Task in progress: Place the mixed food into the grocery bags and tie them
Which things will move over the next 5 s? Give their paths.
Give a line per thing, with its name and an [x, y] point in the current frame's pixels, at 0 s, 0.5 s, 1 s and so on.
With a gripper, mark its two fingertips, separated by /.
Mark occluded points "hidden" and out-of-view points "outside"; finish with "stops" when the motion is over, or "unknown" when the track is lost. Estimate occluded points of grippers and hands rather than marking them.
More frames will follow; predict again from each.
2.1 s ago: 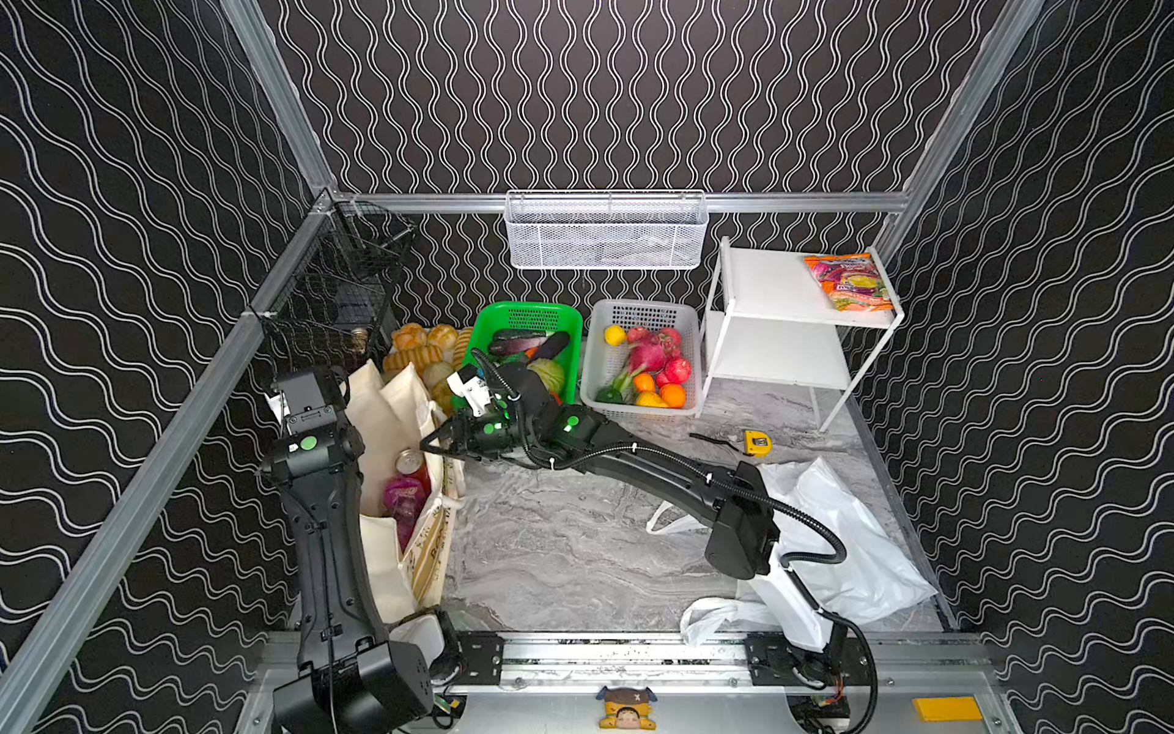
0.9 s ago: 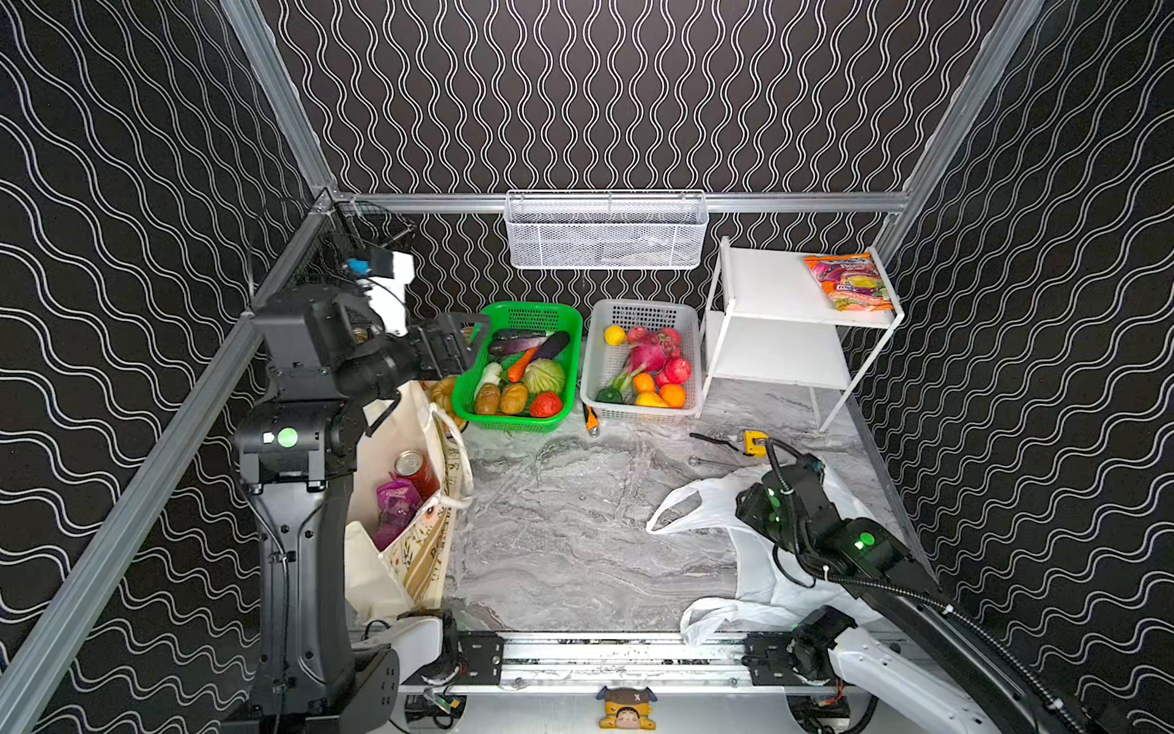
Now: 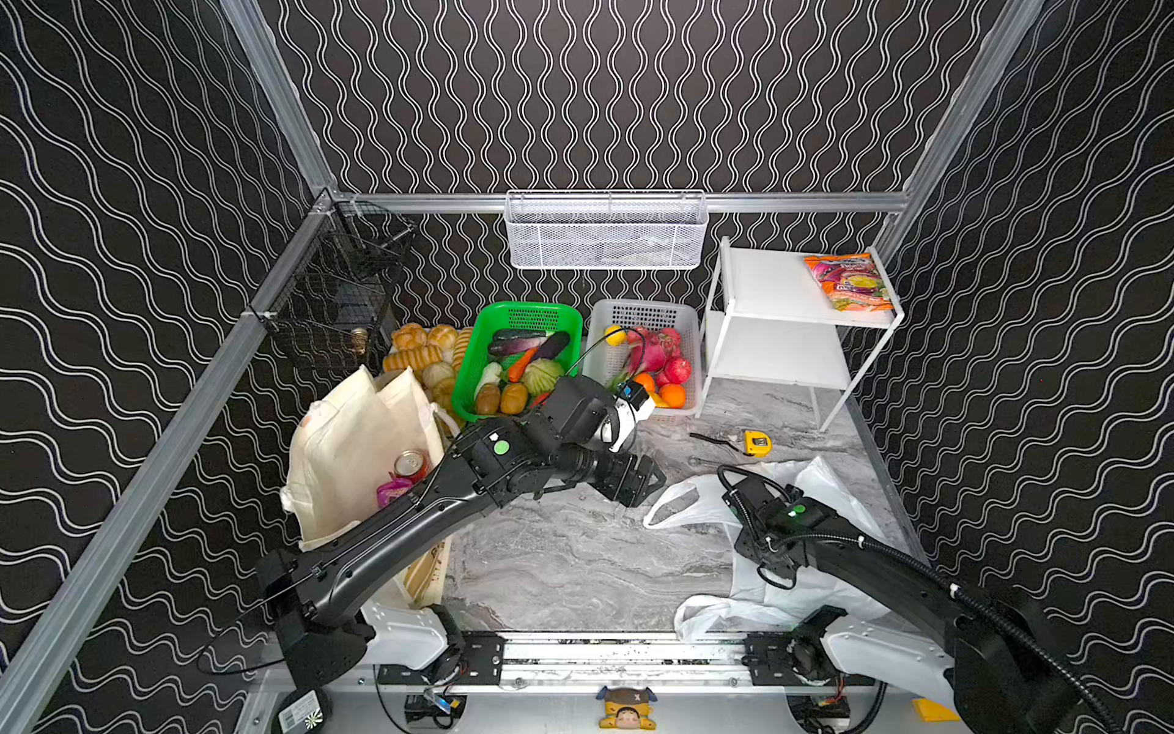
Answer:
white plastic bag: [802, 545] [748, 527] [721, 519] [693, 501] [688, 487] [701, 486] [739, 498] [728, 494] [714, 494] [719, 492] [707, 488]
robot's left gripper: [628, 459]/[664, 483] [608, 456]/[645, 476] [584, 461]/[625, 471] [604, 486]/[636, 483] [631, 467]/[632, 466] [614, 454]/[634, 454] [579, 414]/[610, 417] [541, 393]/[571, 393] [545, 410]/[570, 412] [544, 406]/[571, 406] [531, 404]/[560, 404]
robot's right gripper: [743, 537]/[764, 549] [726, 506]/[727, 506] [722, 491]/[723, 491] [711, 478]/[711, 479] [718, 465]/[719, 465] [743, 463]/[744, 463] [761, 464]/[762, 464] [747, 460]/[748, 460] [733, 457]/[734, 457] [731, 456]/[732, 456] [725, 451]/[726, 451]

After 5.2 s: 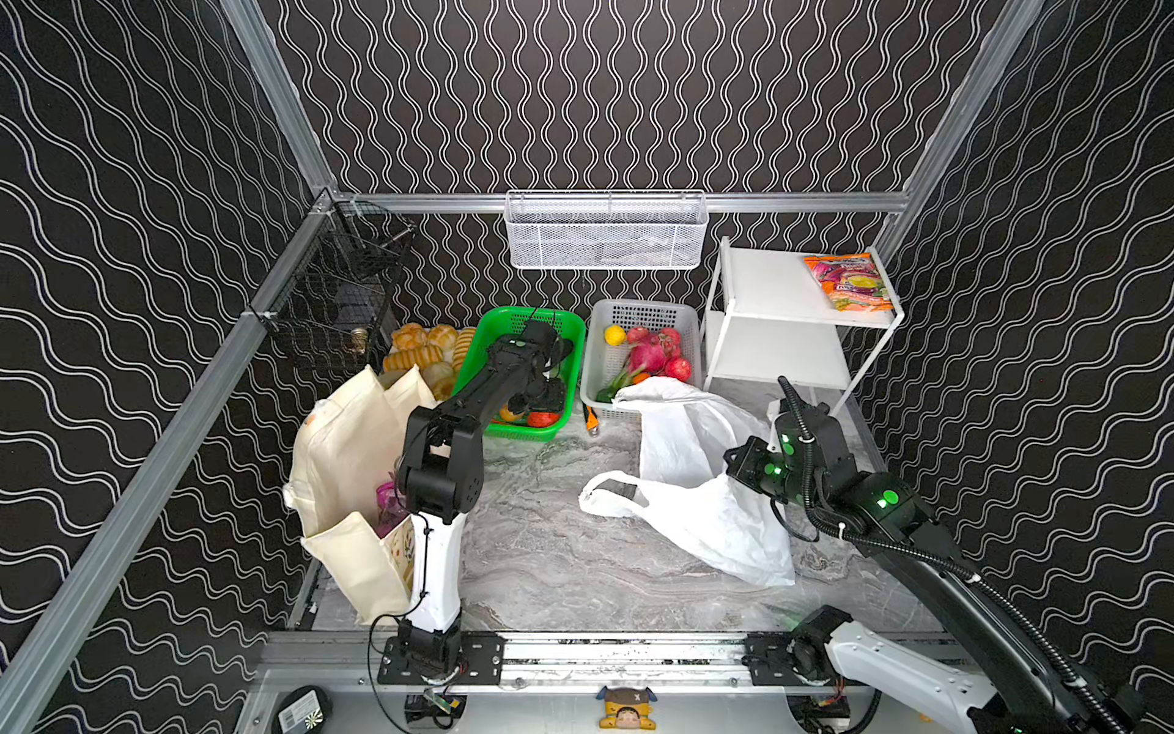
white plastic bag: [703, 486] [701, 486] [696, 485] [682, 481] [669, 482] [675, 495] [681, 504] [682, 502] [680, 491] [686, 484] [689, 482]
red tomato: [543, 415] [538, 413] [549, 421] [589, 442] [629, 450] hidden hidden hidden hidden hidden hidden
robot's left gripper: [527, 407]/[558, 409] [530, 411]/[552, 413] [534, 391]/[557, 393] [584, 437]/[600, 436] [623, 432]/[640, 430] [627, 423]/[649, 427] [564, 425]/[600, 430] [578, 432]/[599, 430] [592, 407]/[593, 408] [618, 458]/[619, 459] [618, 481]/[623, 489]
robot's right gripper: [725, 451]/[725, 451] [721, 451]/[721, 451] [715, 448]/[715, 448] [704, 451]/[704, 451] [682, 447]/[682, 448] [683, 452]/[683, 452] [692, 462]/[692, 462] [690, 462]/[690, 463] [694, 445]/[694, 445] [690, 446]/[690, 447] [687, 433]/[687, 433]

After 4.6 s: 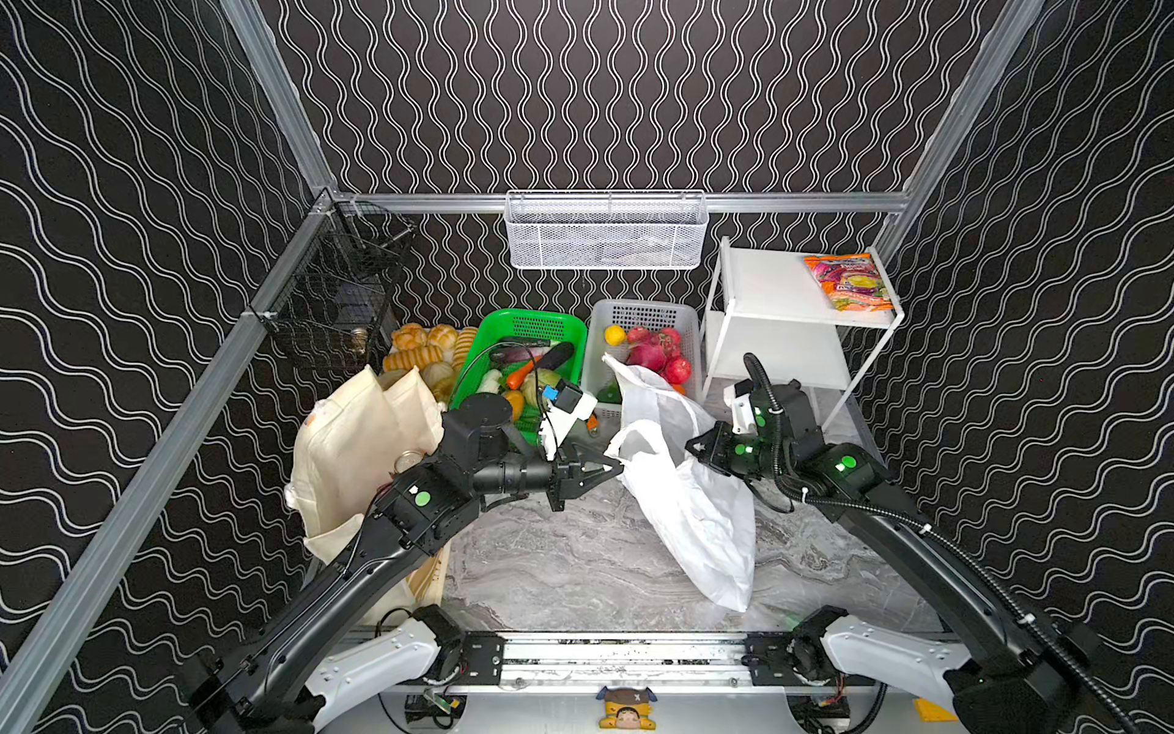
white plastic bag: [688, 483] [690, 484] [695, 492] [684, 495] [671, 510] [670, 515] [670, 509] [671, 502] [668, 500] [658, 497] [644, 487]
green cabbage: [541, 389] [541, 389] hidden [541, 389] [541, 389] [541, 389] [547, 409] [554, 433] [593, 464] [630, 470] [637, 458]
robot's left gripper: [623, 467]/[623, 468] [605, 468]/[619, 488] [580, 424]/[608, 449] [528, 362]/[566, 368] [518, 361]/[556, 361] [523, 371]/[560, 375] [528, 361]/[546, 364] [539, 393]/[558, 394] [599, 458]/[613, 460] [629, 454]/[641, 458] [627, 435]/[652, 446]
robot's right gripper: [686, 441]/[686, 441] [689, 440]/[689, 440] [704, 452]/[704, 452] [713, 464]/[713, 464] [707, 481]/[707, 481] [702, 480]/[702, 480] [704, 473]/[704, 473] [705, 465]/[706, 465] [696, 466]/[696, 466] [688, 472]/[688, 472] [681, 468]/[681, 468]

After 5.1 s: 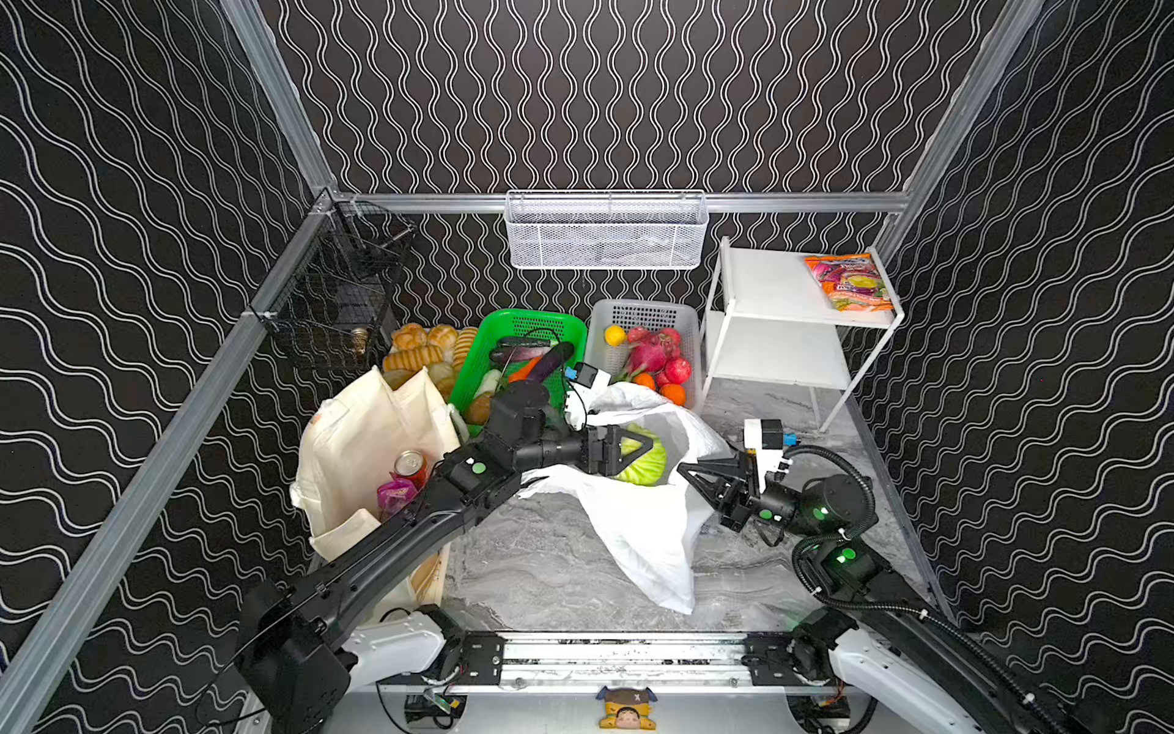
white plastic bag: [642, 486] [649, 528] [649, 518] [650, 512] [654, 509] [655, 506] [647, 506] [644, 502] [659, 495] stops
robot's left gripper: [626, 432]/[652, 444] [623, 420]/[651, 440] [556, 422]/[601, 445] [565, 456]/[586, 465] [584, 460]/[586, 461] [533, 437]/[580, 451] [550, 453]/[575, 458] [575, 453]/[575, 454] [640, 482]/[640, 482] [614, 445]/[637, 476] [548, 343]/[586, 357]
robot's right gripper: [683, 470]/[683, 469] [704, 474]/[704, 474] [697, 465]/[697, 465] [693, 456]/[694, 456] [674, 436]/[701, 437] [673, 421]/[711, 423] [657, 426]/[693, 425] [684, 409]/[684, 409] [701, 415]/[702, 416] stops

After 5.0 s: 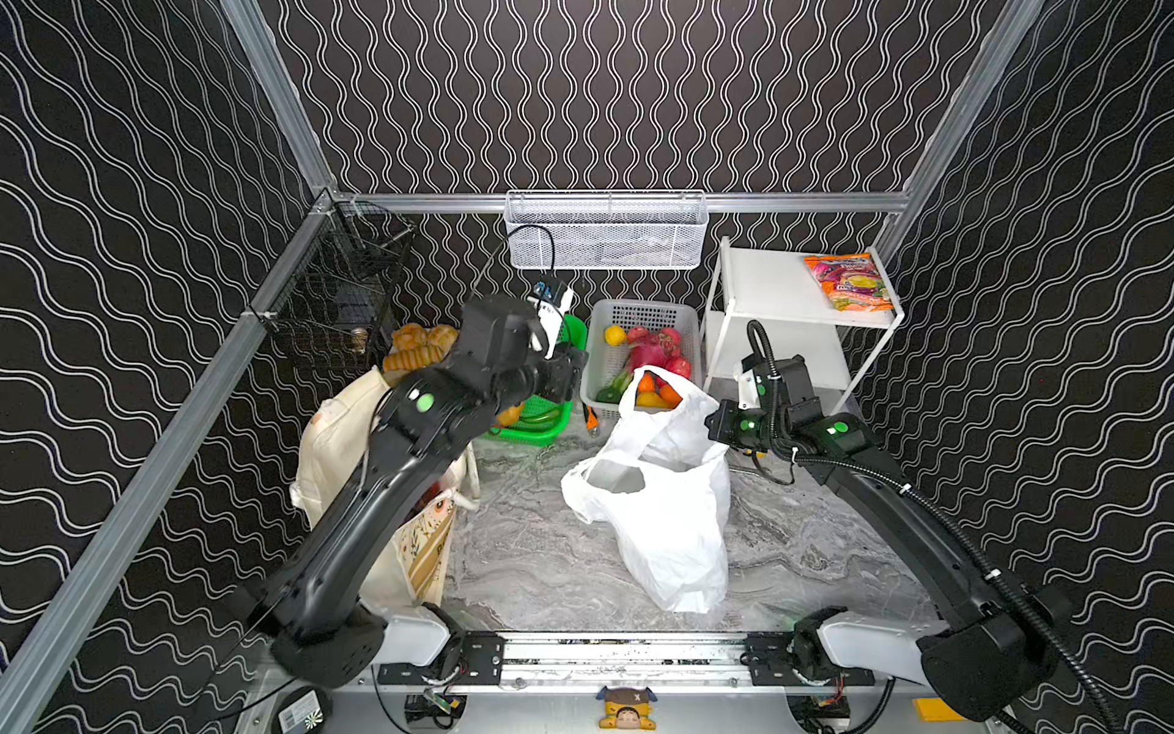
brown potato: [510, 407] [510, 407] [512, 411] [514, 403] [538, 410] [568, 430] [604, 447] [640, 463] [640, 484] stops
robot's left gripper: [548, 343]/[586, 357] [522, 365]/[554, 369] [501, 396]/[530, 405] [506, 404]/[521, 410] [533, 384]/[551, 390] [555, 425]/[574, 431] [619, 465]/[634, 475] [646, 459]/[663, 468] [642, 447]/[668, 463] [618, 424]/[646, 449] [570, 376]/[606, 385]

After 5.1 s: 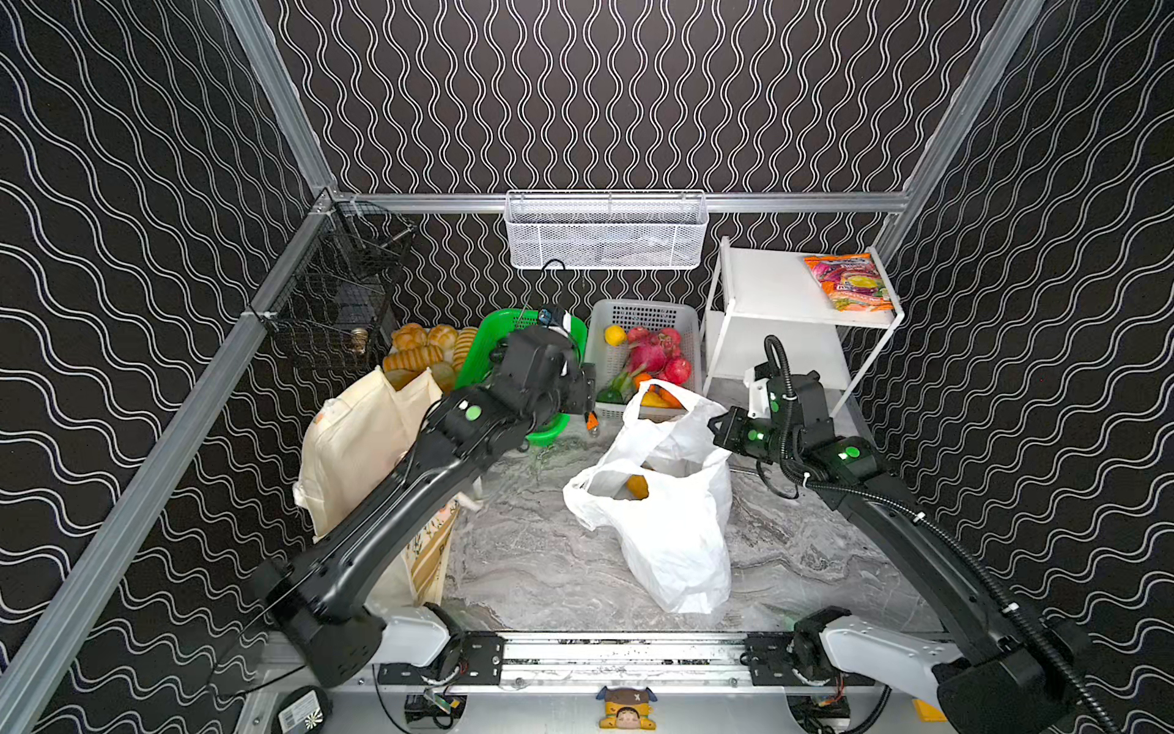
brown potato: hidden [508, 415] [509, 415] [514, 415] [524, 416] [530, 418] hidden hidden [580, 429] [588, 434] [602, 442]
robot's left gripper: [555, 370]/[594, 373] [510, 385]/[544, 377] [489, 407]/[520, 396] [490, 415]/[521, 404] [507, 412]/[531, 406] [513, 416]/[543, 412] [512, 395]/[534, 392] [528, 390]/[552, 388] [567, 434]/[586, 440] [582, 440]/[597, 450] [599, 450]/[611, 461]

